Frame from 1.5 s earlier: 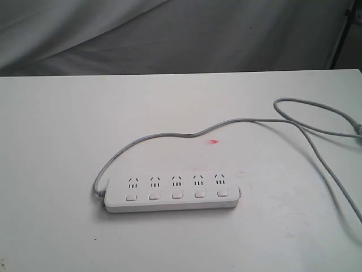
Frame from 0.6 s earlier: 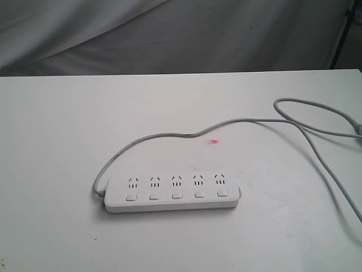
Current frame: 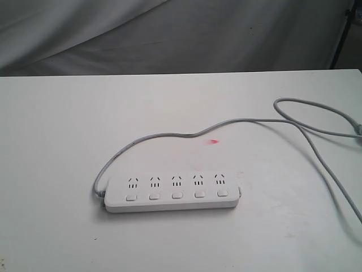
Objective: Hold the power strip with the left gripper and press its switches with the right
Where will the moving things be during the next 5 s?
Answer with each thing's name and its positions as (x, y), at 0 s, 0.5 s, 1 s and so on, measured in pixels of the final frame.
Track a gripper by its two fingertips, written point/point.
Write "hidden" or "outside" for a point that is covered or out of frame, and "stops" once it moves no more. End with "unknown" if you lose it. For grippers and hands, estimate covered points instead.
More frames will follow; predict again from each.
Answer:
robot's left gripper: outside outside outside outside outside outside outside outside outside outside (13, 124)/(19, 171)

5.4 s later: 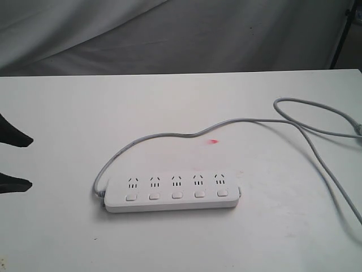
robot's left gripper: (33, 144)/(31, 185) (58, 156)/(50, 191) (86, 156)/(80, 192) (93, 144)/(93, 177) (96, 152)/(95, 185) (107, 171)/(105, 203) (118, 175)/(115, 209) (128, 177)/(124, 213) (129, 178)/(125, 213) (128, 183)/(125, 217) (128, 183)/(125, 217)

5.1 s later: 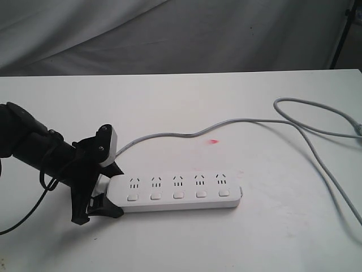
robot's right gripper: outside outside outside outside outside outside outside outside (315, 4)/(315, 4) (225, 17)/(225, 17) (196, 98)/(211, 68)

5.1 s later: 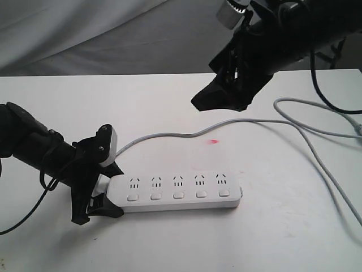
robot's right gripper: (193, 106)/(210, 73) (175, 113)/(191, 81) (168, 115)/(185, 86) (154, 129)/(165, 95) (128, 172)/(138, 132) (125, 173)/(137, 133) (119, 182)/(131, 142) (122, 181)/(134, 141) (122, 184)/(134, 144) (122, 185)/(134, 145) (122, 189)/(133, 150)

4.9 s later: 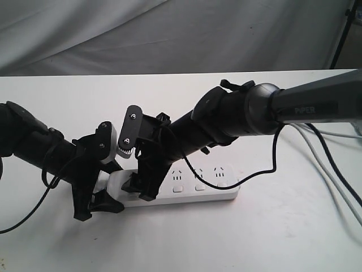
robot's right gripper: (120, 188)/(132, 149) (125, 190)/(134, 151) (126, 191)/(135, 151) (128, 192)/(136, 152) (129, 191)/(137, 151) (122, 181)/(131, 140) (134, 181)/(143, 141) (146, 182)/(153, 143) (147, 186)/(154, 148) stops

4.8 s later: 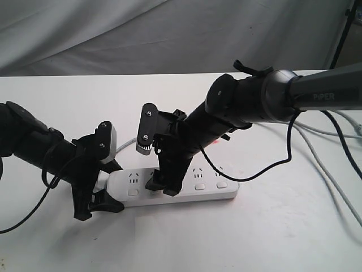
robot's right gripper: (147, 188)/(153, 150) (149, 189)/(154, 151) (150, 189)/(155, 151) (150, 190)/(155, 151) (152, 192)/(157, 152) (143, 183)/(149, 141) (157, 179)/(163, 140) (166, 178)/(172, 140) (168, 183)/(174, 145) (169, 185)/(175, 147) (170, 187)/(175, 150)

